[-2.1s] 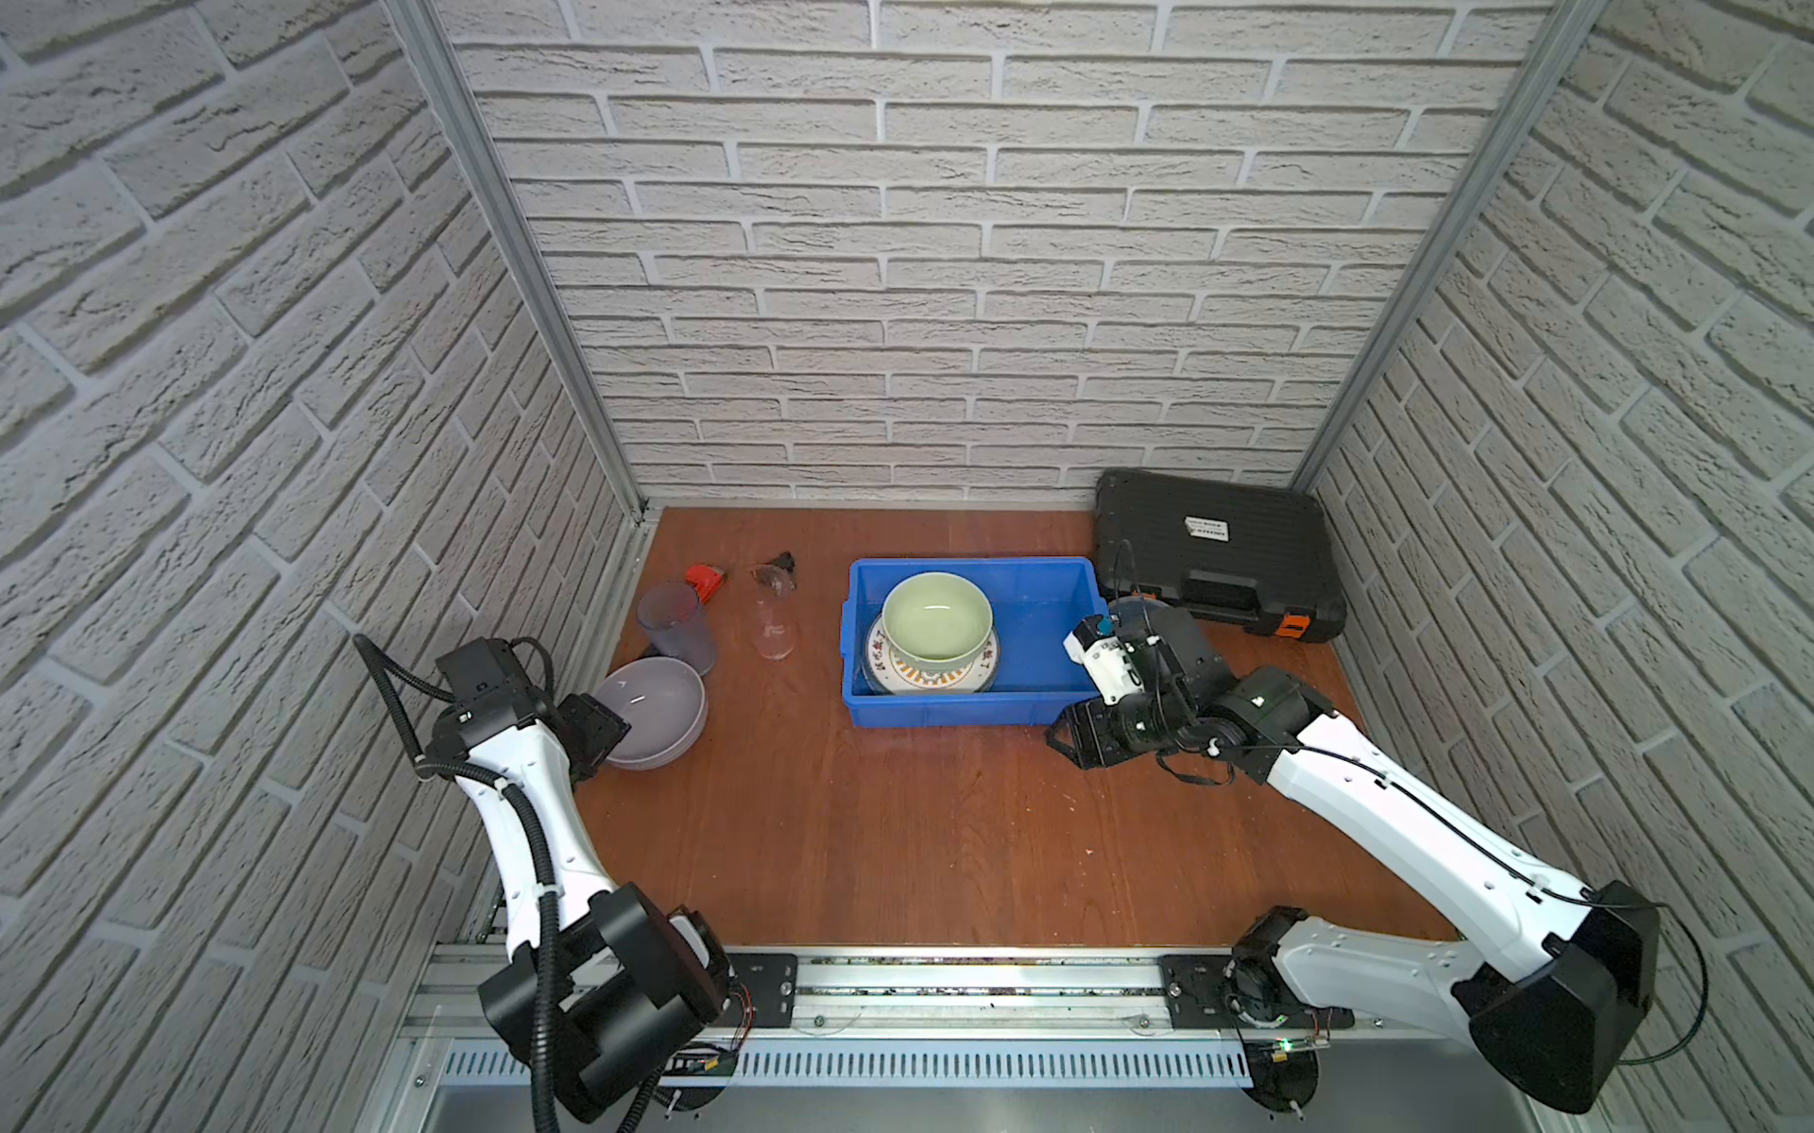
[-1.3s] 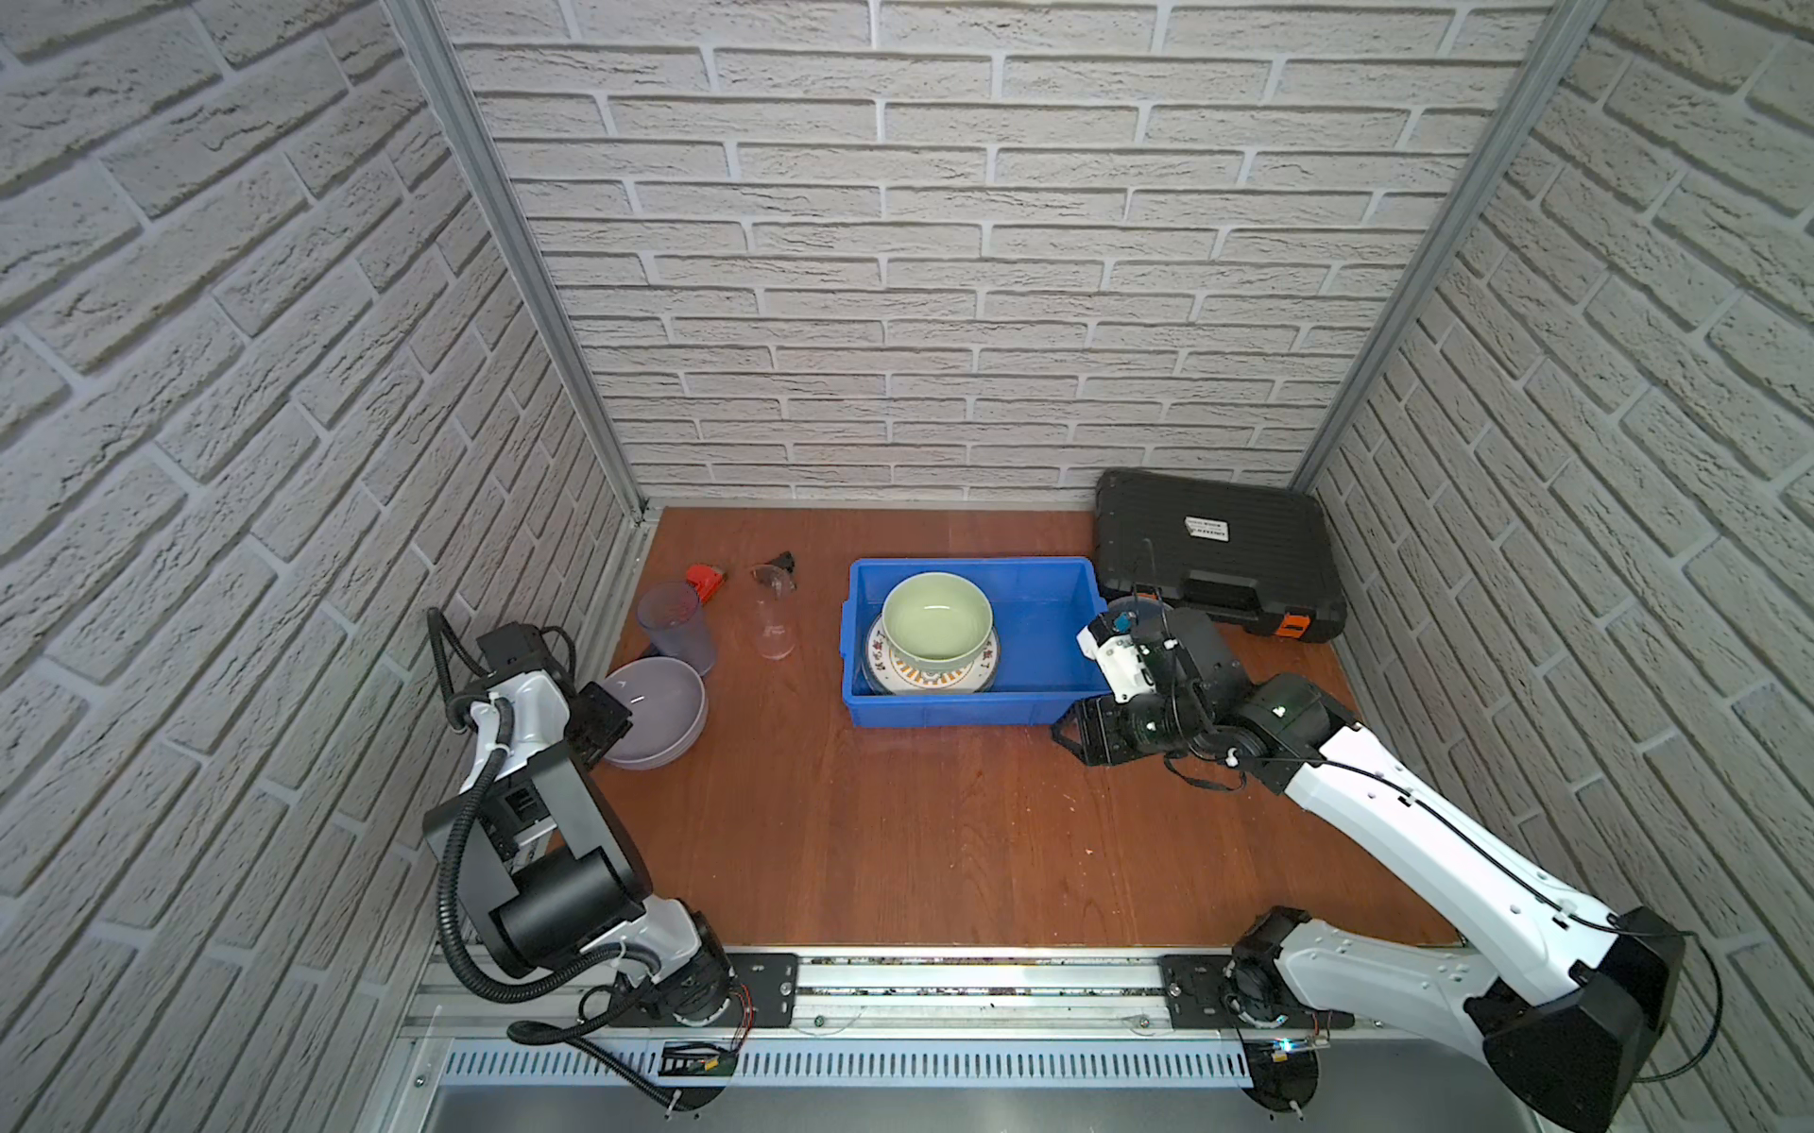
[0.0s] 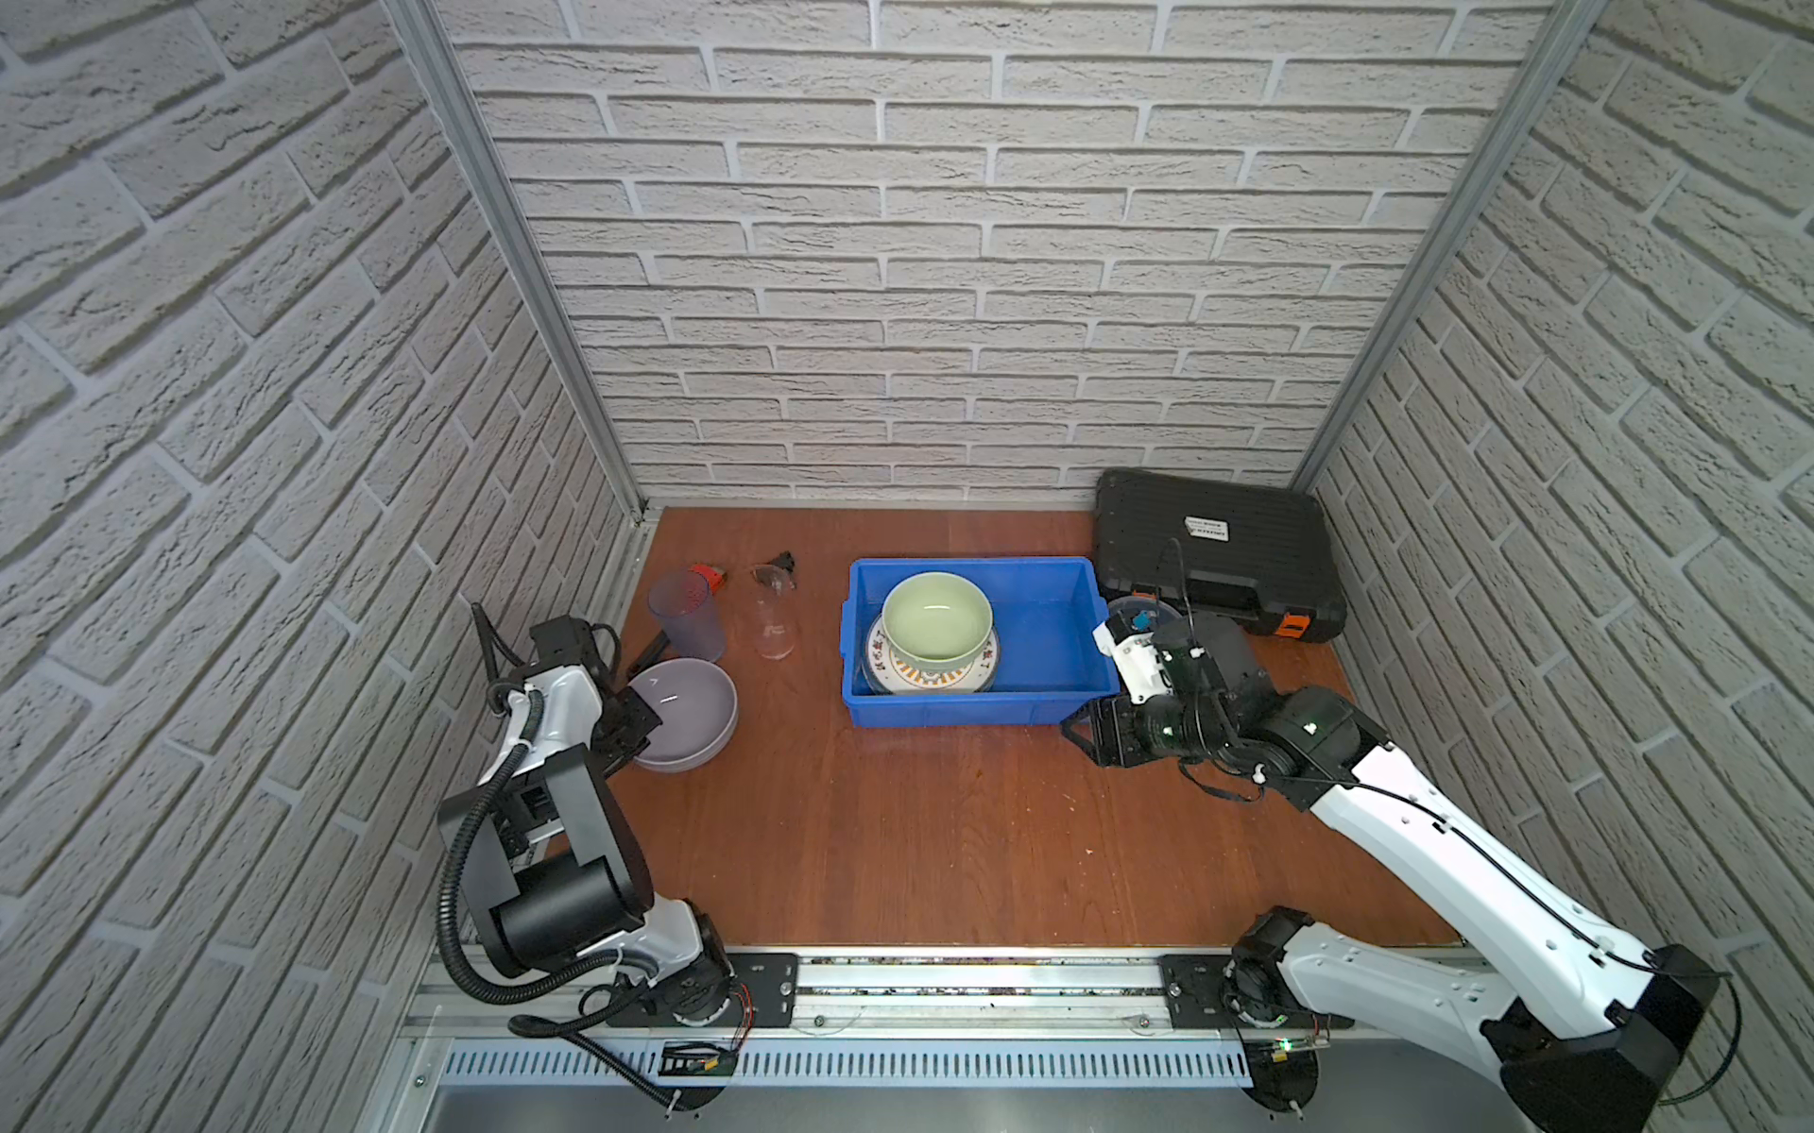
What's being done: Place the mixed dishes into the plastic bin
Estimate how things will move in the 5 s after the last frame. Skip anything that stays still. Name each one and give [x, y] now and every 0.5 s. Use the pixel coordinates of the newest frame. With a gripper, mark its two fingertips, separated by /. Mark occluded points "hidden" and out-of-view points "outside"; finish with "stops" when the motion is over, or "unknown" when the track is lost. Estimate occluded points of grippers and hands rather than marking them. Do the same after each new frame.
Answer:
lilac bowl: [683, 714] [693, 695] [757, 639] [843, 598] [921, 575] [935, 589] [938, 601] stops
robot's left gripper: [631, 759]/[634, 755] [631, 749]/[635, 746] [692, 667]/[697, 665] [797, 587]/[801, 586] [870, 578]/[875, 578] [892, 598]/[896, 598] [890, 601]/[894, 601] [889, 604]/[900, 604] [885, 599]/[905, 598] [884, 589]/[894, 589] [884, 595]/[887, 595]

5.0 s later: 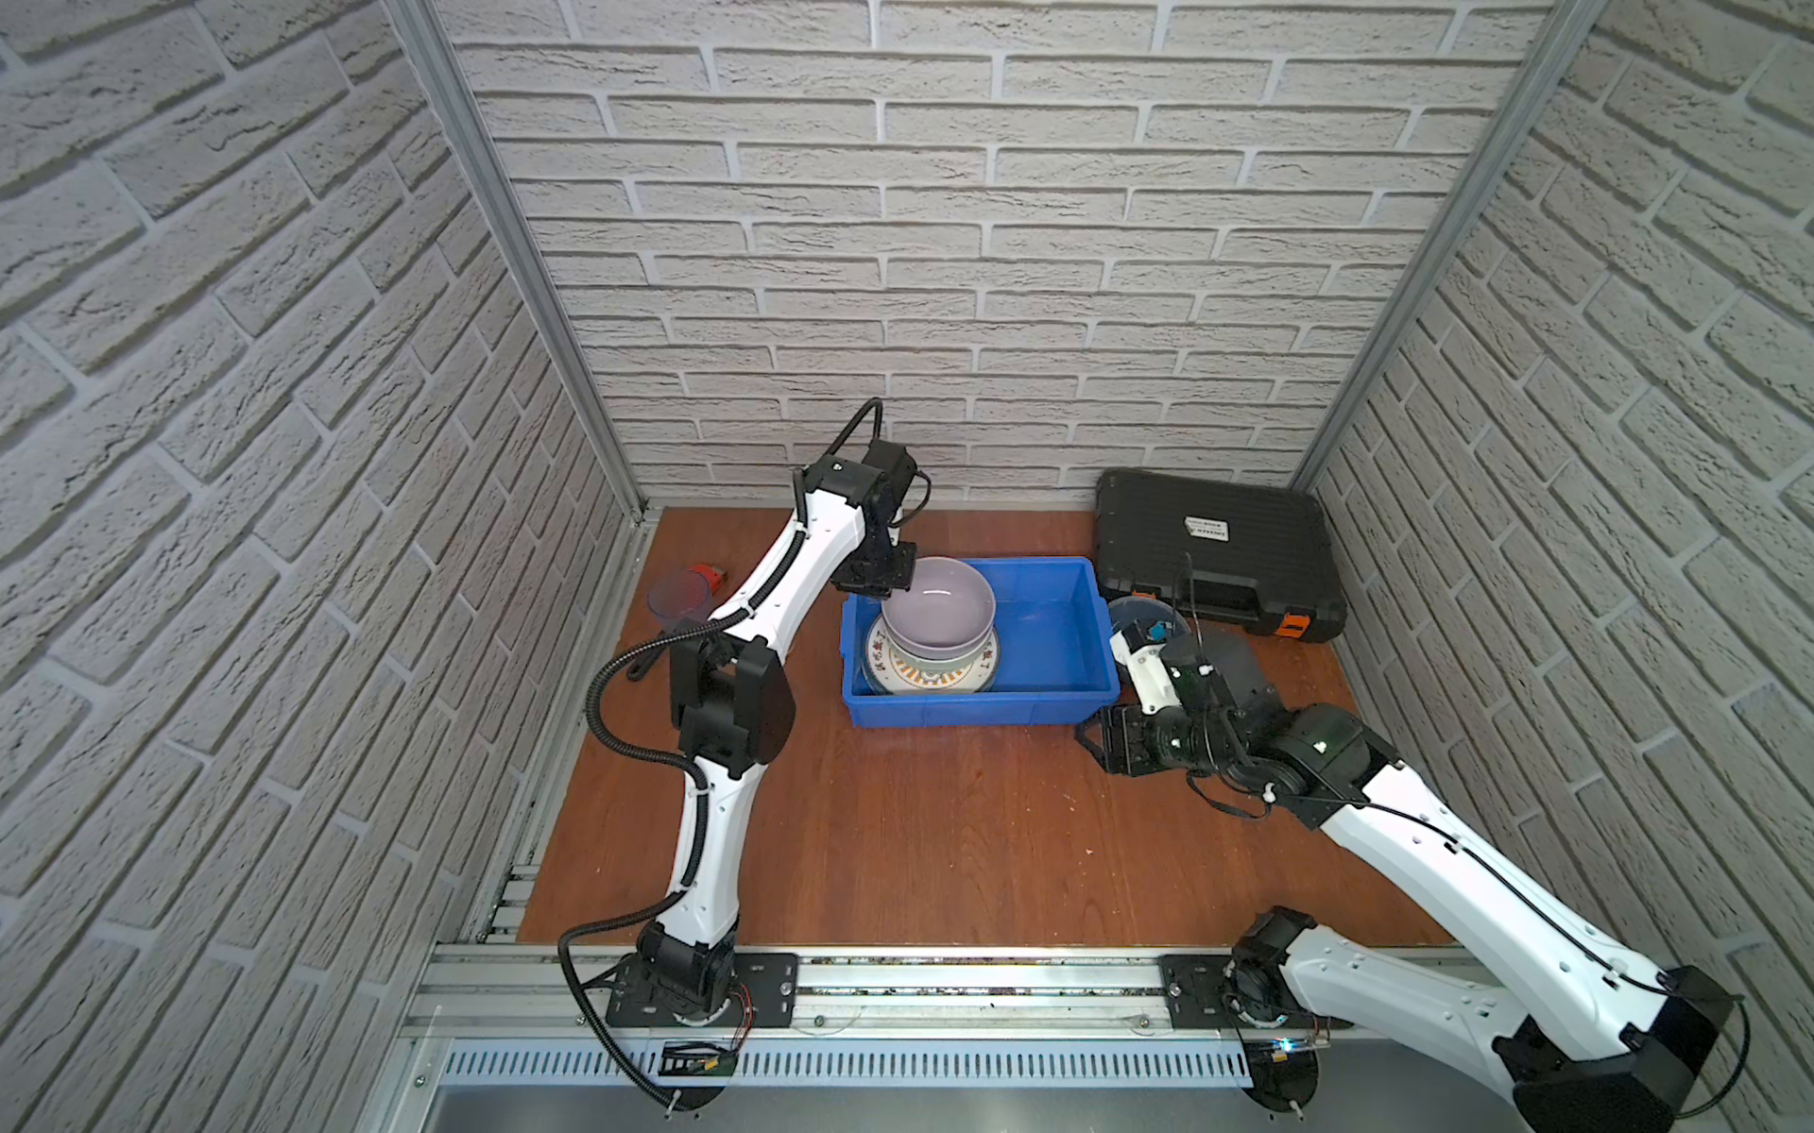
dark blue-gray bowl: [1142, 634] [1142, 634] [1142, 634] [1142, 634] [1142, 638] [1146, 644] [1162, 654] [1177, 641] [1166, 607] [1079, 571] [1009, 576]
robot's left gripper: [884, 595]/[887, 595] [876, 602]/[893, 602] [822, 614]/[874, 613] [764, 676]/[830, 669] [748, 683]/[815, 674] [741, 689]/[809, 678] [736, 691]/[804, 680] [731, 692]/[799, 679] [726, 692]/[795, 678] [716, 693]/[792, 677] [710, 696]/[786, 679]
robot's right gripper: [1076, 729]/[1114, 723] [1089, 718]/[1129, 714] [1145, 668]/[1177, 674] [1180, 650]/[1204, 657] [1174, 650]/[1190, 655] [1185, 652]/[1188, 653] [1206, 663]/[1210, 664] [1240, 656]/[1244, 657] [1220, 614]/[1225, 616] [1128, 566]/[1133, 566] [1034, 560]/[1038, 560]

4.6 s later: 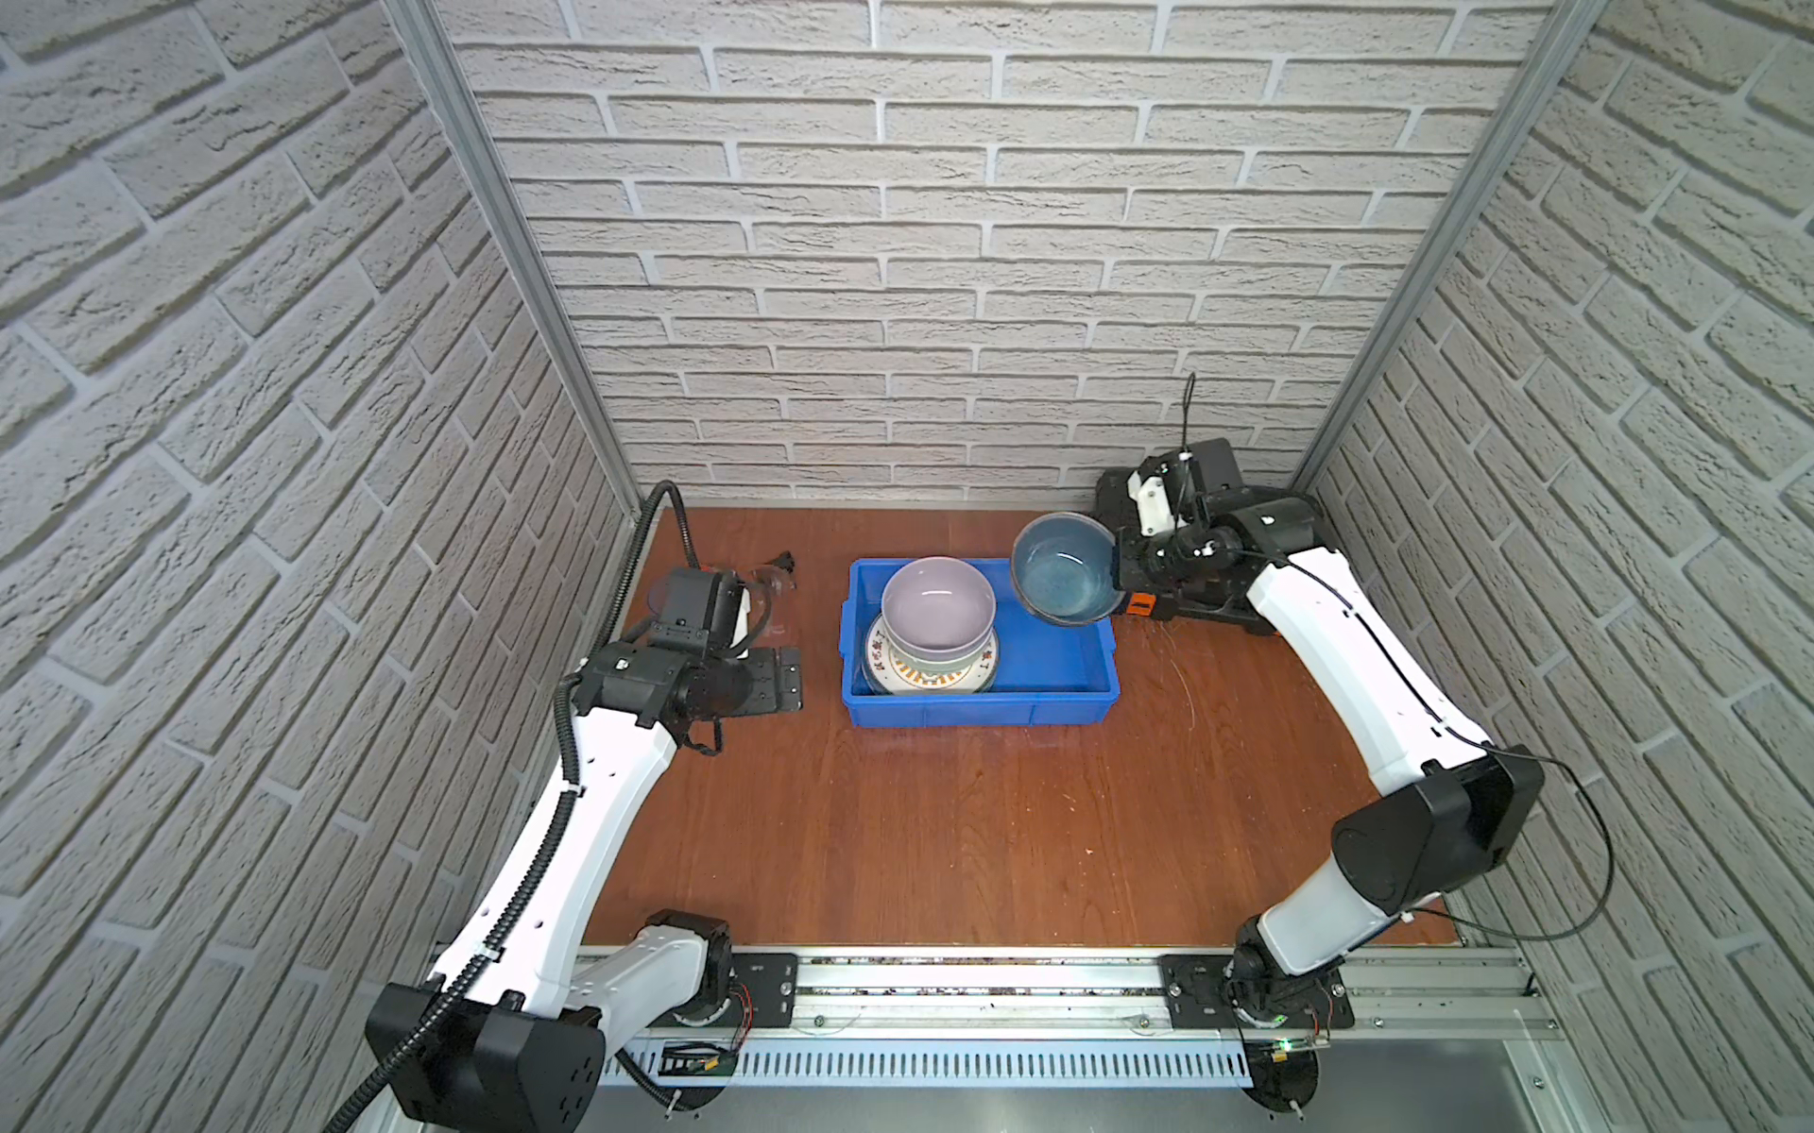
dark blue-gray bowl: [1066, 566] [1000, 577] [945, 587] [940, 595] stops
robot's left gripper: [716, 693]/[792, 677] [709, 696]/[786, 680] [702, 700]/[780, 682] [701, 701]/[779, 683] [697, 702]/[776, 684] [696, 702]/[775, 684] [687, 702]/[765, 682] [649, 687]/[717, 658] [602, 646]/[655, 613] [598, 603]/[634, 581] [623, 594]/[647, 581]
robot's right gripper: [1115, 565]/[1120, 565] [1023, 558]/[1028, 558] [991, 573]/[995, 573] [983, 581]/[987, 580] [977, 586]/[981, 585] [972, 579]/[982, 578] [967, 570]/[985, 567] [975, 558]/[1013, 549] [994, 650]/[1036, 632] [1004, 708]/[1044, 683] [1007, 722]/[1045, 698]

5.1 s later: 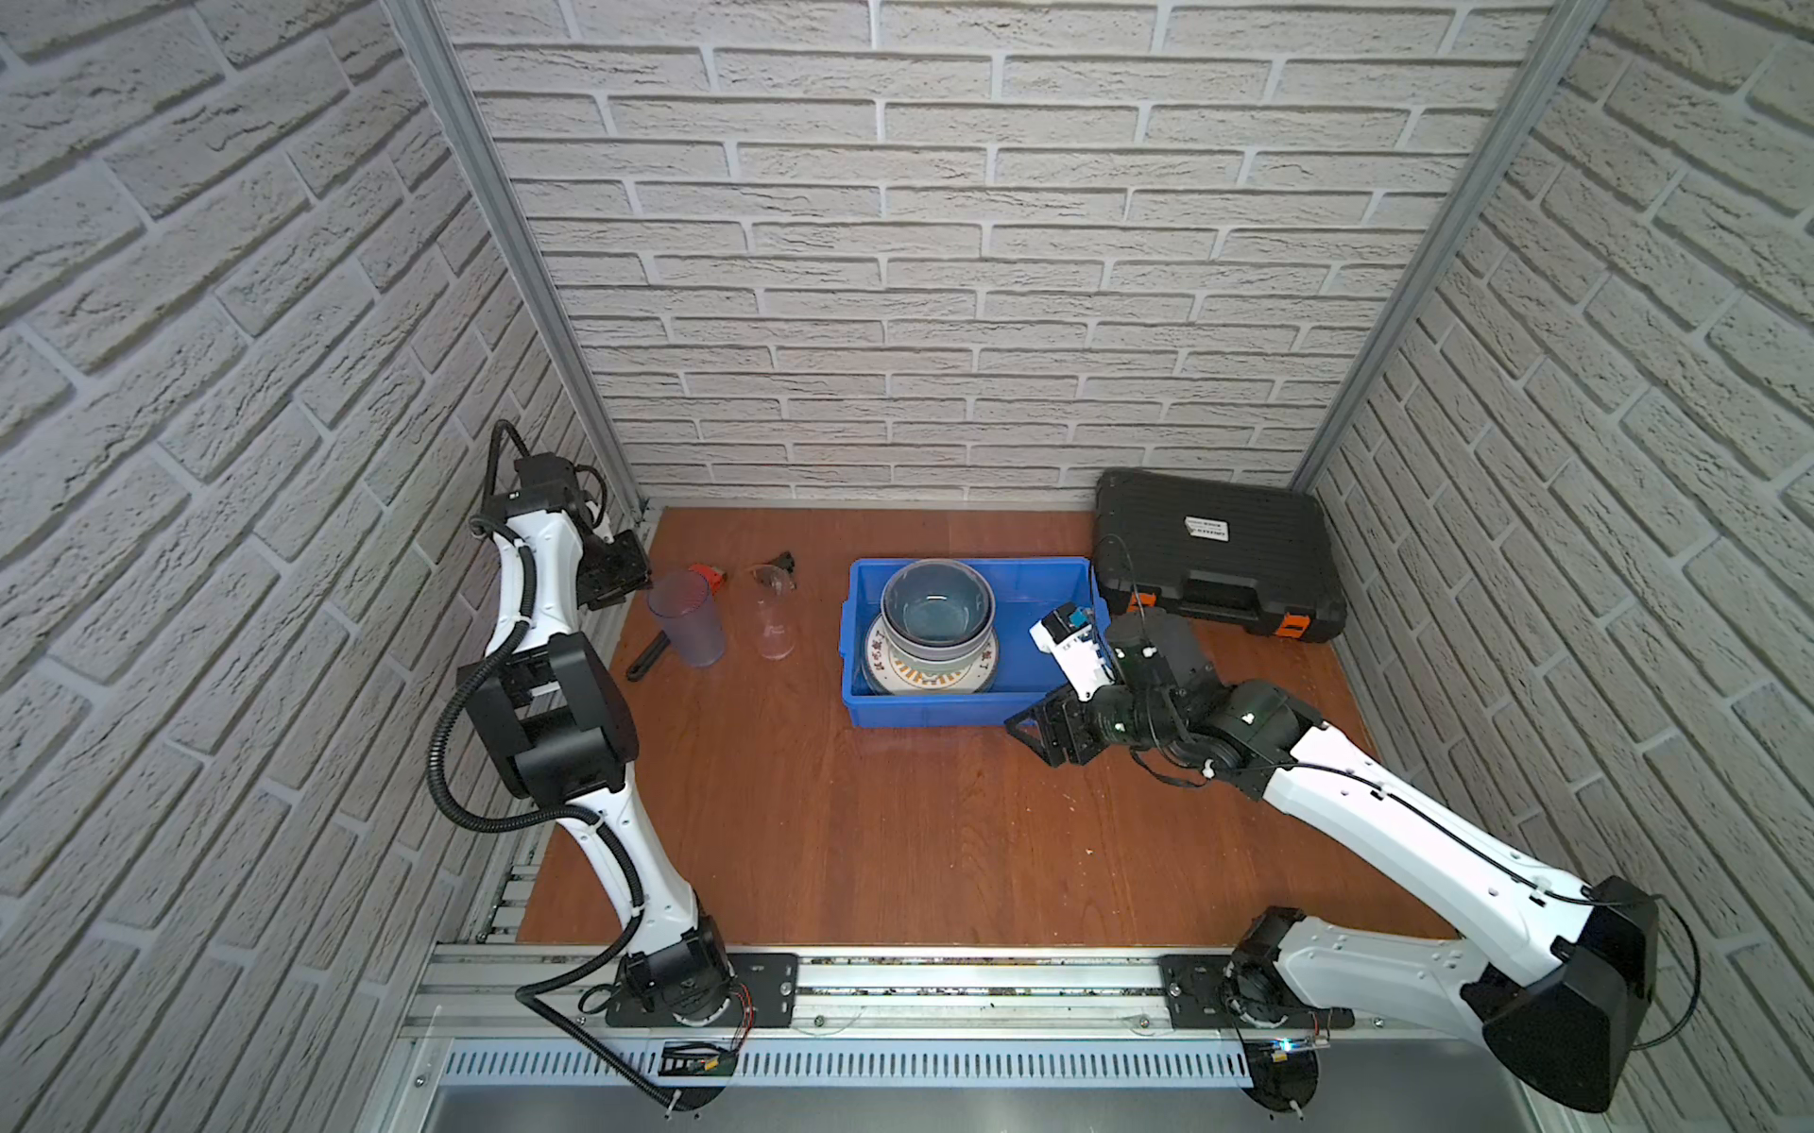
translucent blue cup: [689, 617] [689, 617] [689, 618] [689, 624] [682, 604] [698, 567] [780, 567] [895, 591] [950, 595] stops
robot's left gripper: [628, 597]/[651, 583] [643, 594]/[661, 584] [653, 608]/[664, 602] [654, 615]/[656, 614] [633, 603]/[636, 601] [636, 566]/[639, 564] [749, 568]/[752, 568] [863, 591]/[866, 592] [899, 591]/[903, 591] [909, 589]/[912, 590] [917, 596]/[920, 596]
robot's right gripper: [1007, 722]/[1044, 698] [1004, 723]/[1042, 701] [1006, 722]/[1044, 701] [1008, 721]/[1046, 700] [1003, 725]/[1039, 703] [1003, 720]/[1038, 698] [988, 691]/[1020, 667] [945, 656]/[972, 638] [960, 619]/[978, 612] [967, 604]/[988, 599] [975, 594]/[991, 591]

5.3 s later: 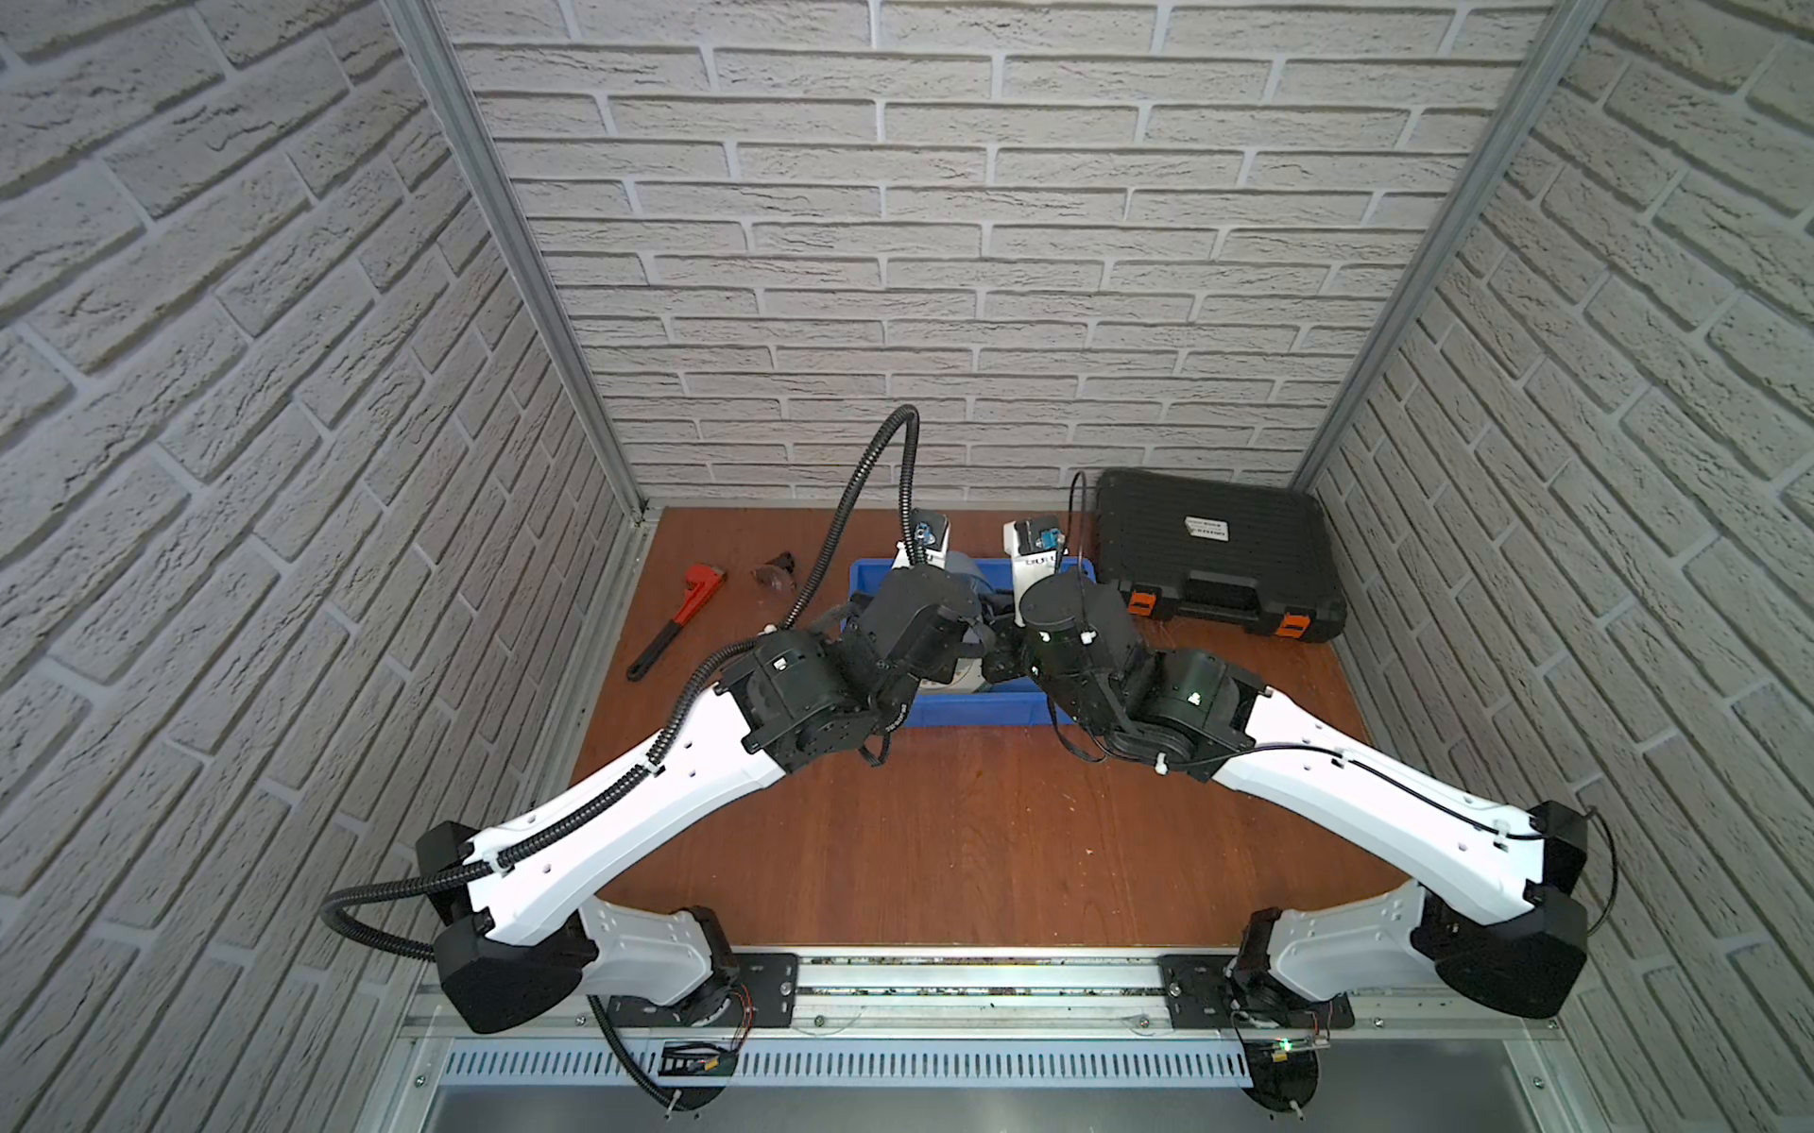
translucent blue cup: [966, 600] [978, 611] [991, 614] [1049, 578] [1054, 578] stops
robot's left gripper: [925, 598]/[929, 598] [950, 614]/[966, 617] [927, 634]/[963, 640] [827, 646]/[888, 649] [815, 682]/[870, 683] [795, 694]/[851, 693] [783, 701]/[839, 699] [778, 704]/[834, 701] [740, 695]/[800, 683] [704, 677]/[765, 656] [689, 635]/[746, 612]
robot's right gripper: [983, 592]/[994, 590] [1003, 599]/[1007, 599] [1024, 601]/[1028, 601] [1087, 561]/[1091, 560] [1084, 561]/[1087, 561] [1087, 561]/[1090, 561] [1093, 566]/[1100, 565] [1088, 555]/[1104, 554] [1082, 529]/[1109, 529] [1090, 583]/[1135, 582] [1092, 661]/[1131, 653]

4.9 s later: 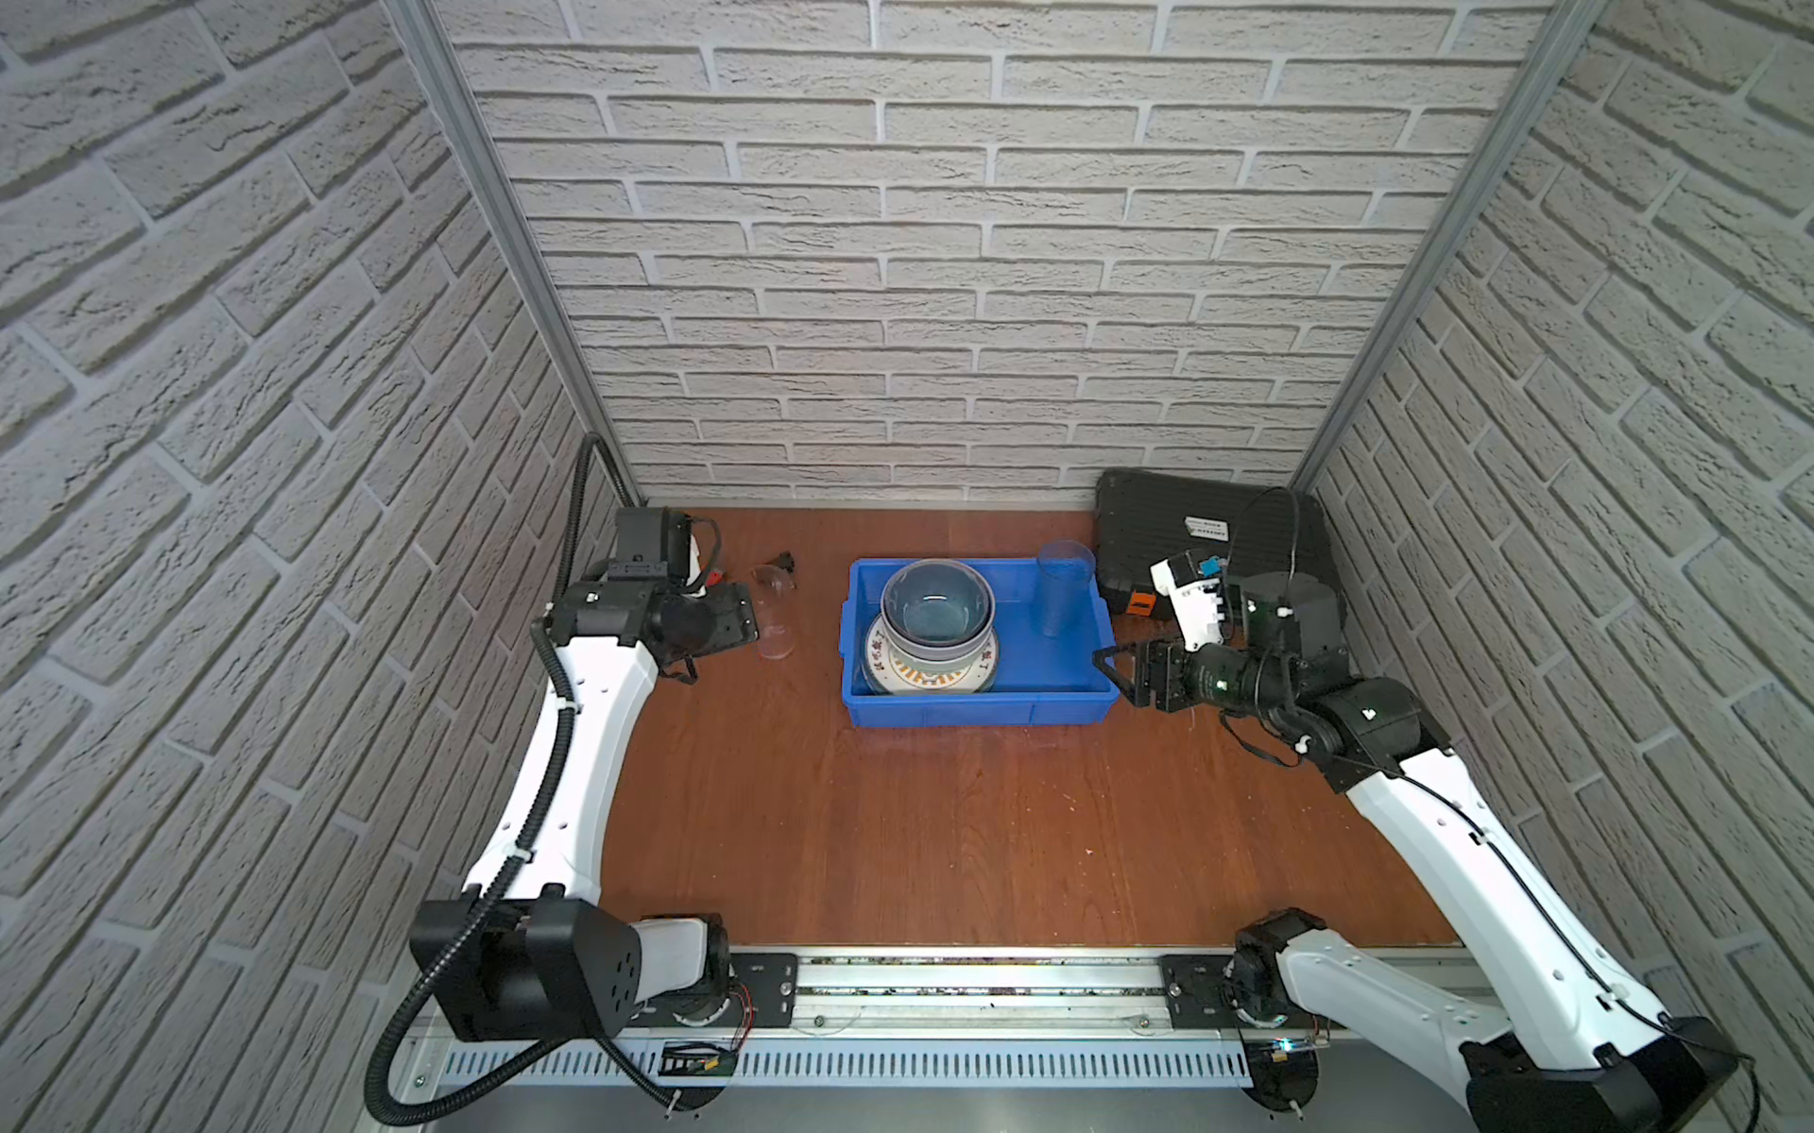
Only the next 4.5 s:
translucent pink cup: [774, 612] [774, 612] [774, 612] [774, 612] [776, 614] [774, 607] [795, 598] [834, 593] [892, 599] [933, 592]
robot's left gripper: [689, 642]/[747, 619] [681, 605]/[732, 584] [691, 573]/[731, 557] [709, 600]/[741, 587] [731, 614]/[747, 608] [735, 609]/[738, 608] [713, 567]/[716, 566] [774, 582]/[777, 581] [848, 606]/[852, 606] [884, 600]/[888, 600]
robot's right gripper: [1094, 651]/[1134, 644] [1081, 682]/[1117, 671] [1069, 698]/[1105, 685] [1068, 699]/[1105, 685] [1073, 697]/[1111, 682] [1079, 700]/[1116, 686] [1075, 699]/[1110, 686] [990, 665]/[1022, 644] [918, 643]/[952, 621] [934, 606]/[965, 594]

